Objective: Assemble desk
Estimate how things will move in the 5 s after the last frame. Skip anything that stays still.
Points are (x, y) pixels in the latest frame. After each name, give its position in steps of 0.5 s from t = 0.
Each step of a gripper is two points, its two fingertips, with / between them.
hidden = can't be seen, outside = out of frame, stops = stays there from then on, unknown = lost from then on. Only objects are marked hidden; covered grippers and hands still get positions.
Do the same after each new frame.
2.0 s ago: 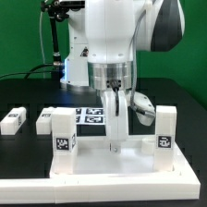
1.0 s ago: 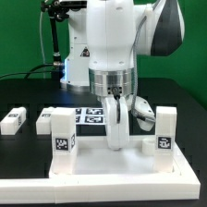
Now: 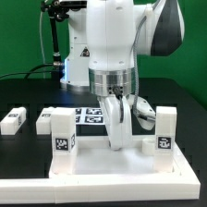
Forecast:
white desk top with attached legs: (114, 156) (108, 151) (104, 147) (111, 146) (117, 144) (104, 142) (92, 140) (81, 142) (75, 146) (95, 151) (113, 153)
gripper: (114, 146)/(114, 147) (90, 140)/(91, 141) (82, 140)/(84, 141) (76, 144)/(79, 145) (75, 145)/(78, 145) (59, 149)/(62, 148) (61, 151)/(63, 150) (69, 164)/(69, 162) (67, 165)/(67, 164) (88, 175)/(88, 173) (110, 176)/(110, 174)

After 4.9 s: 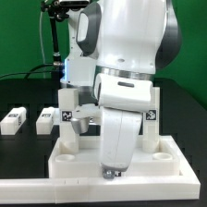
gripper: (107, 176)/(107, 174) (110, 175)/(110, 174) (109, 183)/(108, 168) (108, 184)/(107, 167) (89, 143)/(93, 129) (66, 135)/(85, 125) (39, 114)/(73, 109) outside/(39, 90) outside/(42, 92) outside/(25, 99) outside/(21, 100)

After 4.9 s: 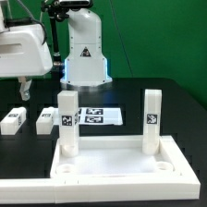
gripper: outside/(20, 100) outside/(21, 99) (6, 104)/(30, 100) (19, 110)/(41, 108) (24, 111)/(45, 110) (30, 114)/(51, 114) (29, 119)/(51, 119) (32, 120)/(54, 120) (32, 120)/(54, 120) (38, 120)/(48, 120) (38, 120)/(48, 120)

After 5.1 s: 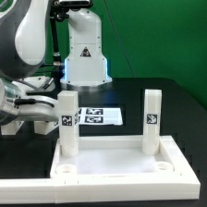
white desk leg: (50, 121) (50, 121) (50, 121) (51, 121) (51, 121) (51, 121) (50, 104) (54, 86) (62, 71) (83, 61) (91, 58)
gripper: (38, 120)/(48, 120) (34, 120)/(52, 120) (30, 119)/(51, 122) (33, 121)/(55, 124) (38, 122)/(48, 123) (39, 122)/(48, 123) (36, 112)/(46, 113) (40, 77)/(51, 76) (49, 70)/(60, 70) (83, 51)/(97, 51) (86, 56)/(101, 56)

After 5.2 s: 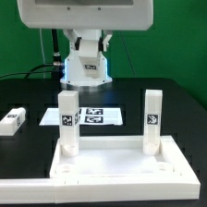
white desk leg: (90, 60) (103, 68) (136, 77) (155, 93) (153, 104) (170, 111) (167, 117) (166, 125) (168, 132) (168, 135) (168, 137)
gripper: (82, 50)/(99, 50) (93, 51)/(111, 51) (134, 51)/(154, 50) (147, 69)/(167, 68) (144, 81)/(164, 81) (163, 85)/(182, 84) (155, 94)/(174, 93) (155, 103)/(174, 102) (159, 109)/(178, 108) (159, 114)/(178, 113) (160, 115)/(178, 114)

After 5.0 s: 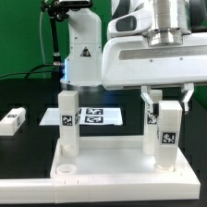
gripper: (160, 115)/(178, 114) (160, 114)/(179, 113) (160, 113)/(179, 113) (149, 114)/(191, 113) (149, 113)/(191, 113) (142, 96)/(185, 96) (138, 94)/(182, 96) (152, 106)/(196, 108) (157, 111)/(190, 113) (163, 111)/(182, 114) (163, 108)/(176, 112)

